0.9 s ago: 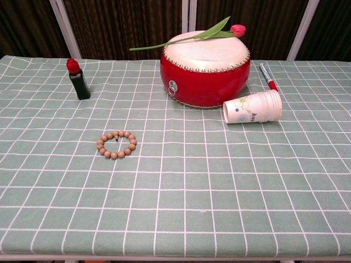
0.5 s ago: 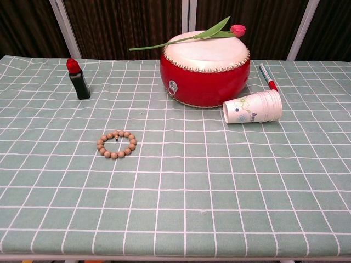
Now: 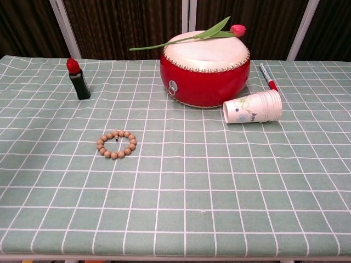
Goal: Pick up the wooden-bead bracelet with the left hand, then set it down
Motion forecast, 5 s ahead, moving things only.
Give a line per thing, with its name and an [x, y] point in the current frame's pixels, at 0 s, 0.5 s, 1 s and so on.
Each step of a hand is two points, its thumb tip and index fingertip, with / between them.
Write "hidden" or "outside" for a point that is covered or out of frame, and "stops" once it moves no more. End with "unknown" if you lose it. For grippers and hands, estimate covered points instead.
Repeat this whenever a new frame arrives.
wooden-bead bracelet: [116, 145] [116, 145] [116, 145] [116, 145] [116, 145] [116, 145] [122, 134] [119, 108] [114, 105] [109, 108] [104, 109]
left robot hand: outside [83, 147]/[105, 128] [92, 153]/[111, 137] [99, 156]/[113, 144] [102, 157]/[111, 149] [107, 157]/[110, 150] [114, 131]/[115, 123] [110, 95]/[113, 96] [100, 80]/[113, 93] [97, 80]/[109, 97] [99, 86]/[103, 99]

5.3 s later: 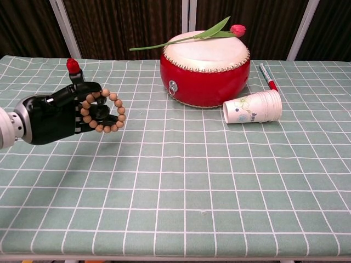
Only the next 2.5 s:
wooden-bead bracelet: [103, 111] [106, 110] [111, 107] [110, 104] [110, 102] [132, 157]
left robot hand: [101, 88]/[103, 100] [98, 89]/[104, 100] [101, 91]/[111, 98] [107, 91]/[118, 100] [107, 93]/[117, 107] [61, 91]/[68, 65]

